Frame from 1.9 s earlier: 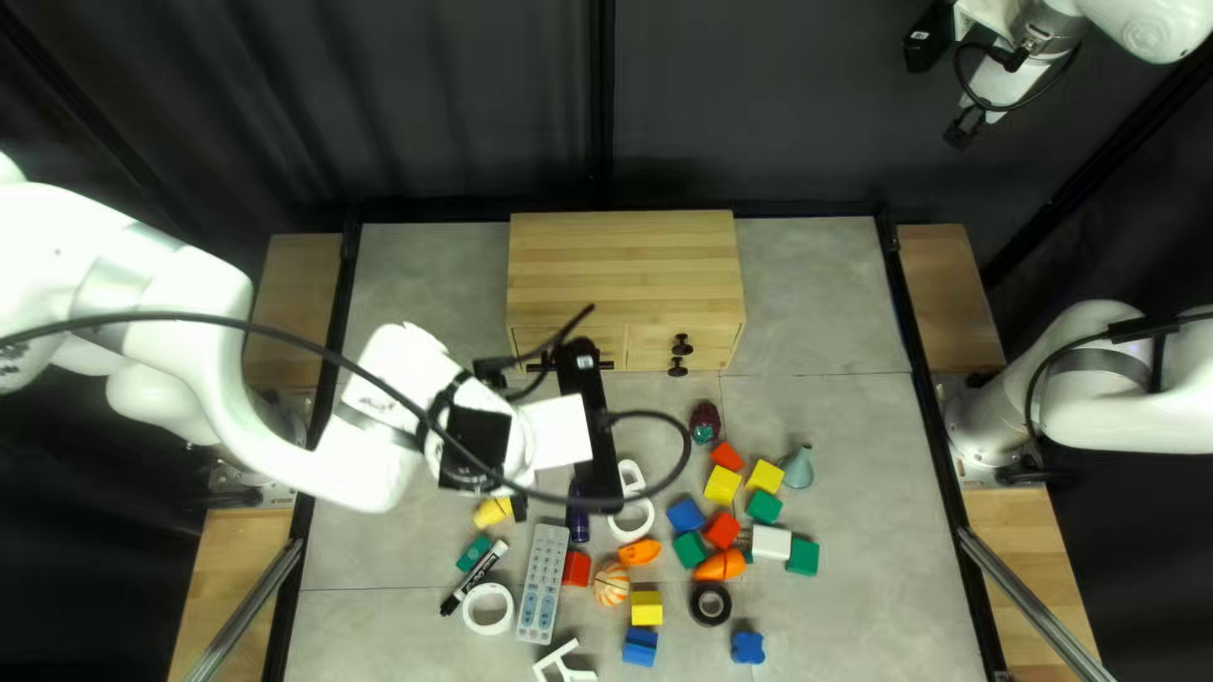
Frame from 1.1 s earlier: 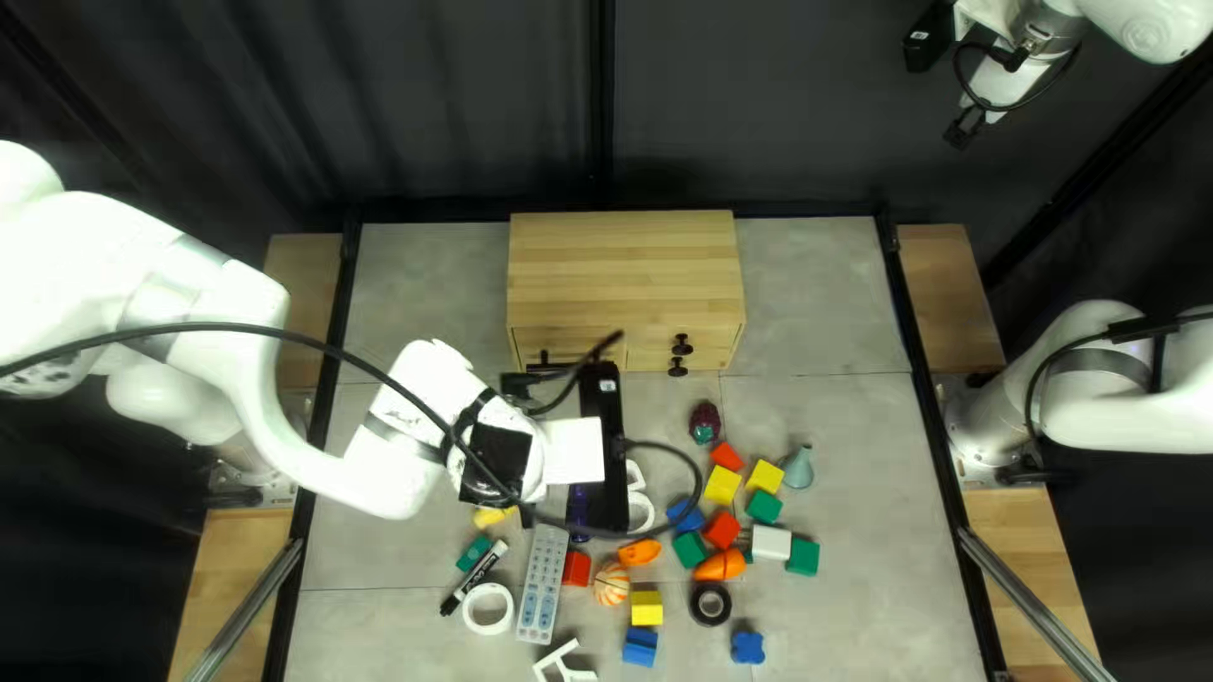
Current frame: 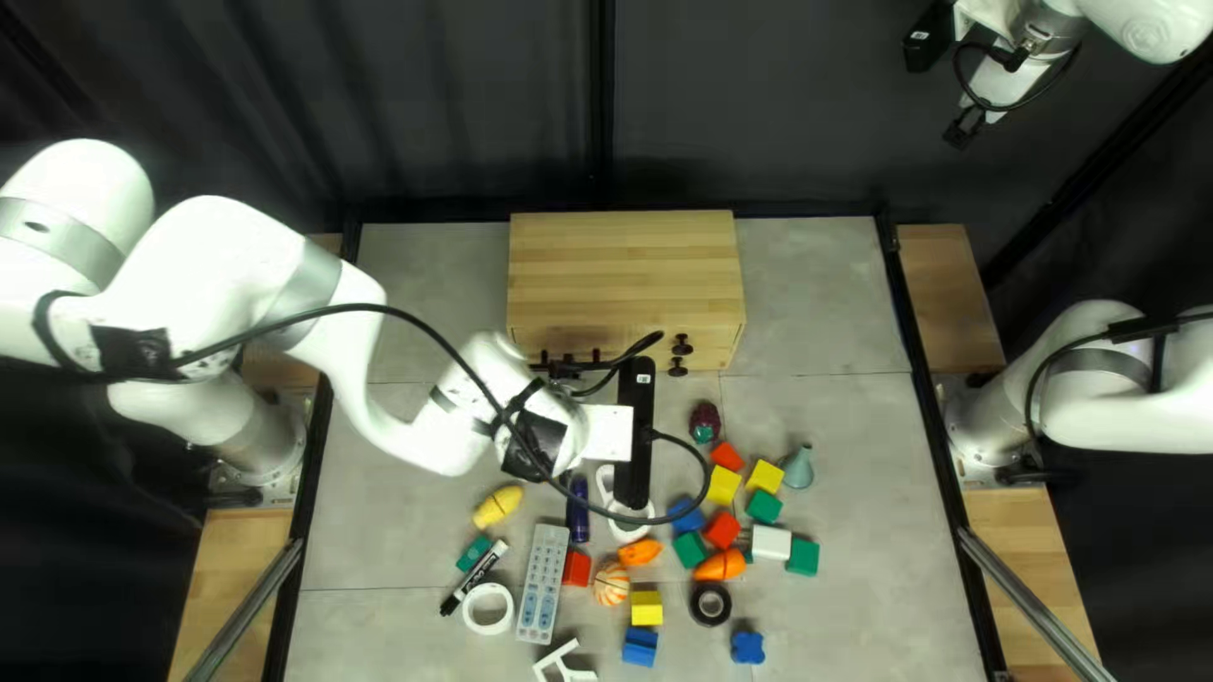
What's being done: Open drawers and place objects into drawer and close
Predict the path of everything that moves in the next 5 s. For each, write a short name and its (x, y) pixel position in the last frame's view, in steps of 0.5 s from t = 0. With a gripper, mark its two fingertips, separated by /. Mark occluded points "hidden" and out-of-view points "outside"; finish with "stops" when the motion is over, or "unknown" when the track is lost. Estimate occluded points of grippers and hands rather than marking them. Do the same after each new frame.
left gripper: (569, 483)/(572, 411) (579, 478)/(580, 406) (580, 462)/(578, 390) (580, 464)/(576, 390) (580, 462)/(575, 389) (583, 460)/(576, 386) (577, 470)/(568, 397) (566, 487)/(557, 415) (579, 471)/(569, 397) (586, 468)/(575, 394) (577, 486)/(564, 413)

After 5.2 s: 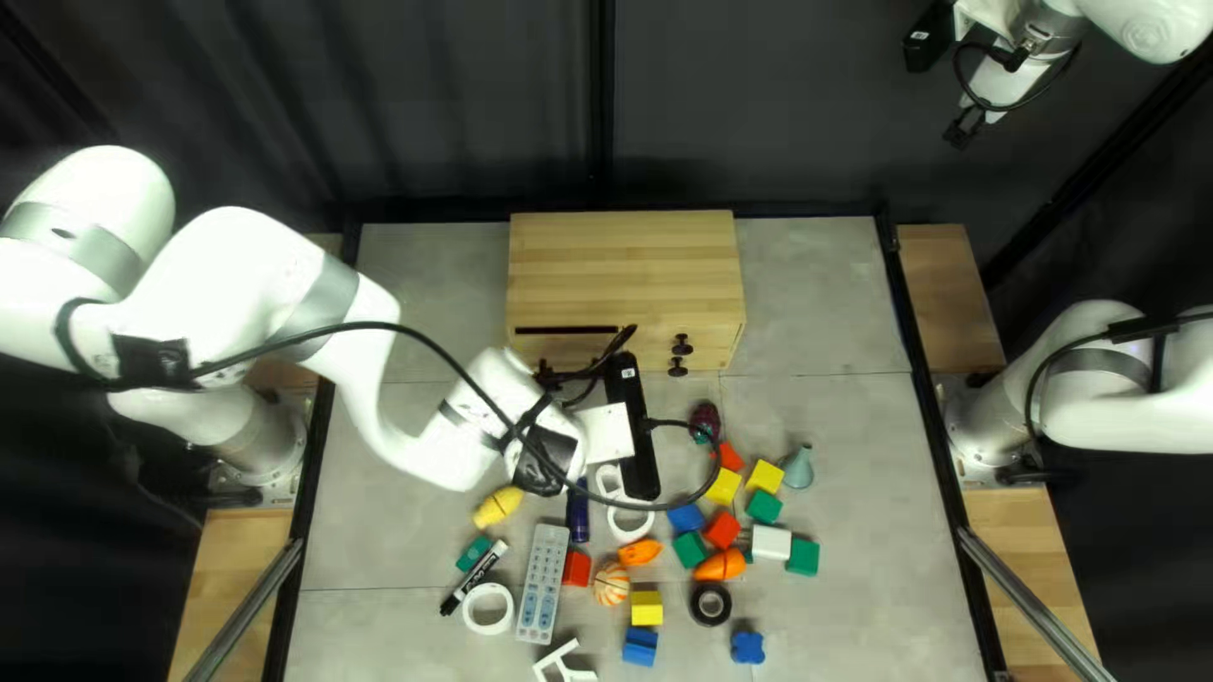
left gripper: (572, 494)/(559, 422) (578, 479)/(565, 405) (581, 474)/(567, 400) (583, 469)/(570, 395) (585, 469)/(572, 395) (587, 470)/(574, 396) (588, 468)/(575, 395) (589, 467)/(576, 393) (587, 471)/(574, 397) (583, 479)/(570, 405) (578, 483)/(566, 409)

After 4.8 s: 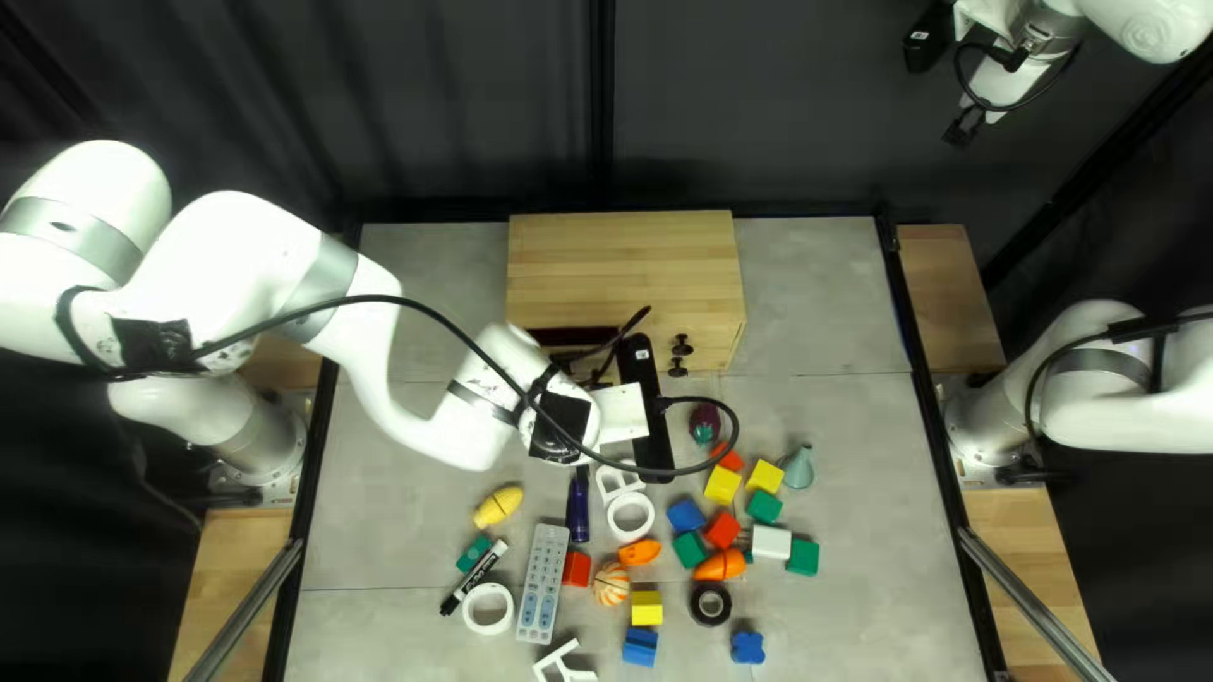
left gripper: (580, 485)/(567, 411) (574, 473)/(564, 403) (565, 444)/(561, 400) (572, 439)/(570, 428) (569, 437)/(568, 419) (553, 425)/(557, 365) (553, 419)/(558, 349) (559, 424)/(560, 354) stops

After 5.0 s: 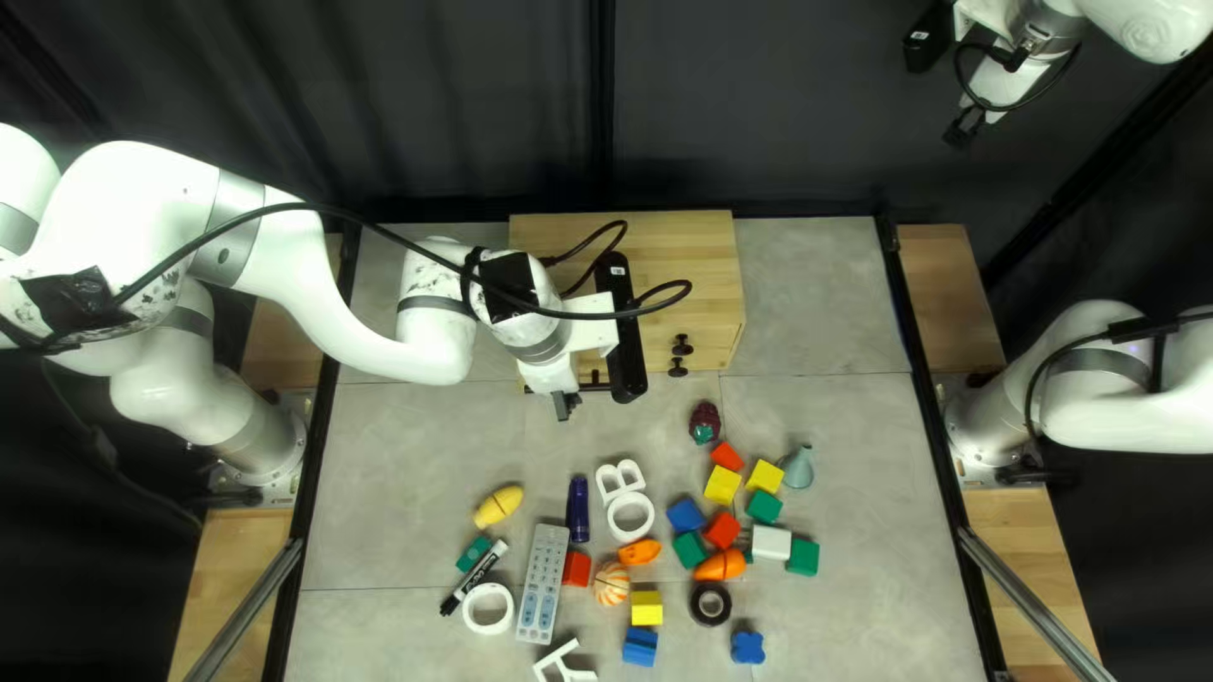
left gripper: (563, 419)/(557, 349) (567, 420)/(561, 353) (570, 418)/(565, 369) (573, 416)/(569, 384) (576, 413)/(572, 400) (580, 416)/(579, 406) (581, 418)/(579, 408) (578, 417)/(576, 407) (574, 419)/(572, 410) (573, 426)/(571, 416) (572, 432)/(570, 422)

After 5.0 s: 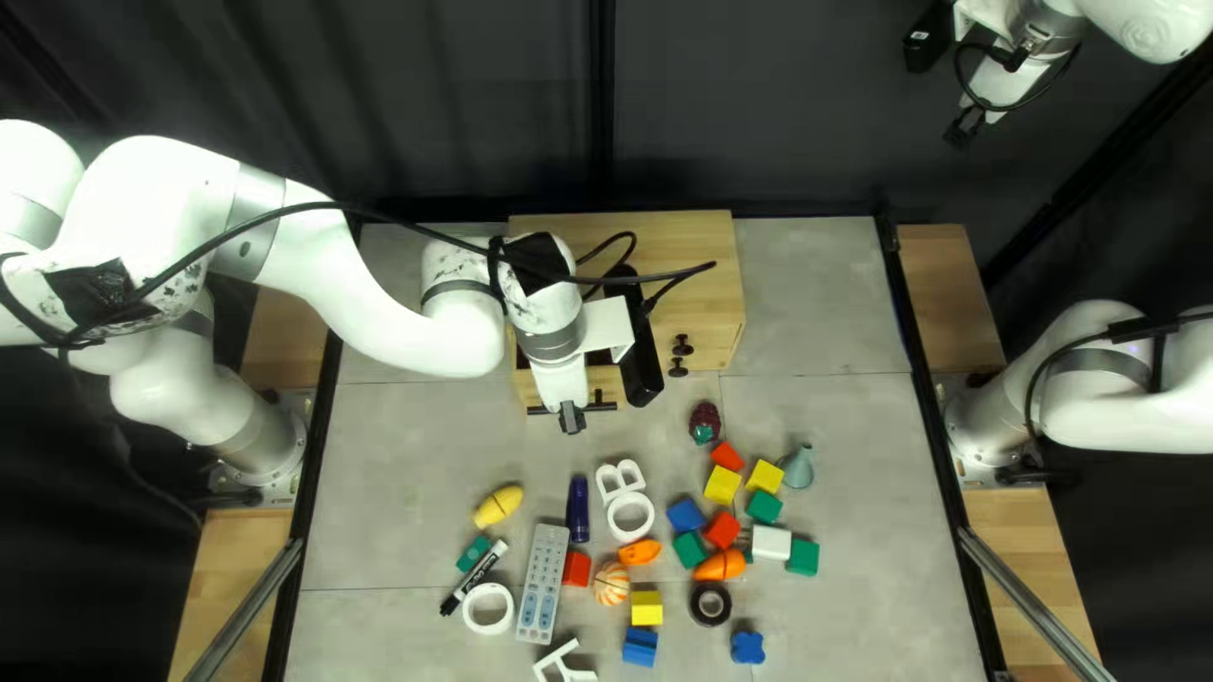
left gripper: (572, 432)/(570, 422) (566, 441)/(564, 432) (563, 451)/(561, 441) (560, 460)/(558, 449) (533, 493)/(531, 458) (509, 537)/(510, 465) (533, 547)/(506, 482) (523, 546)/(487, 483) (529, 557)/(491, 494) stops

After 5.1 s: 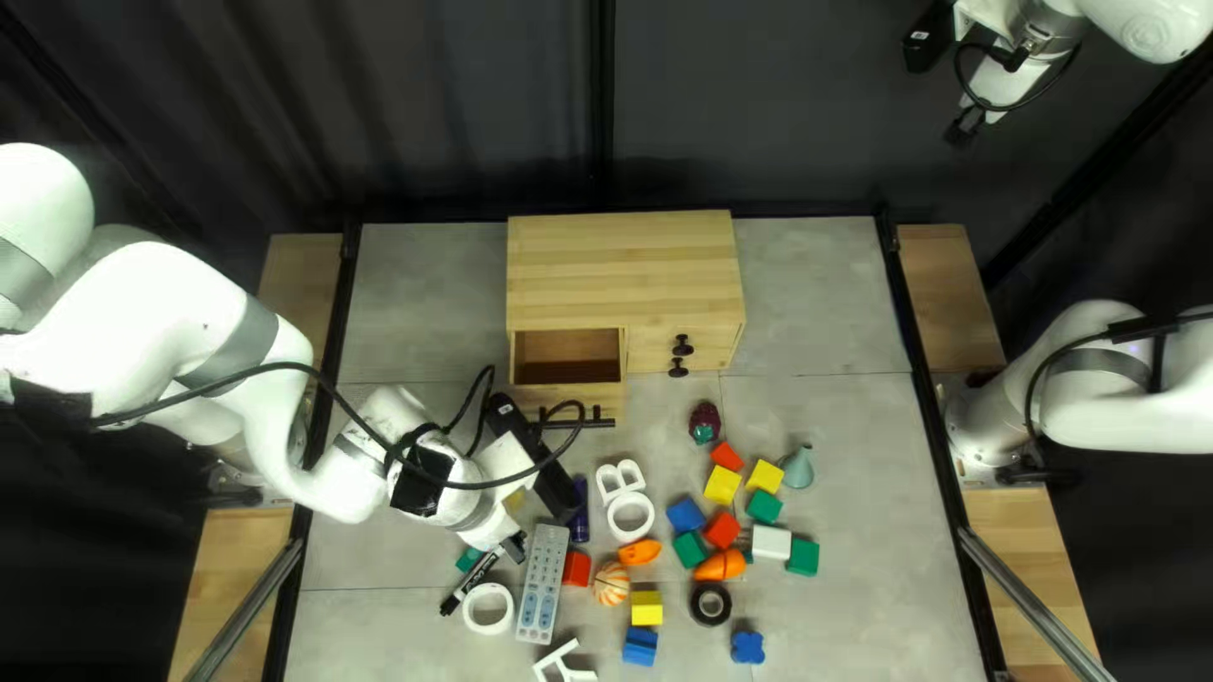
yellow toy corn: (502, 508) (505, 505) (526, 451) (562, 356) (573, 349) (589, 358) stops
left gripper: (521, 561)/(487, 502) (517, 546)/(492, 503) (533, 490)/(513, 454) (565, 400)/(546, 364) (572, 391)/(553, 355) (560, 410)/(530, 345) (507, 495)/(494, 415) (475, 575)/(480, 495) (474, 610)/(489, 534) (458, 624)/(485, 552) (415, 604)/(457, 540)

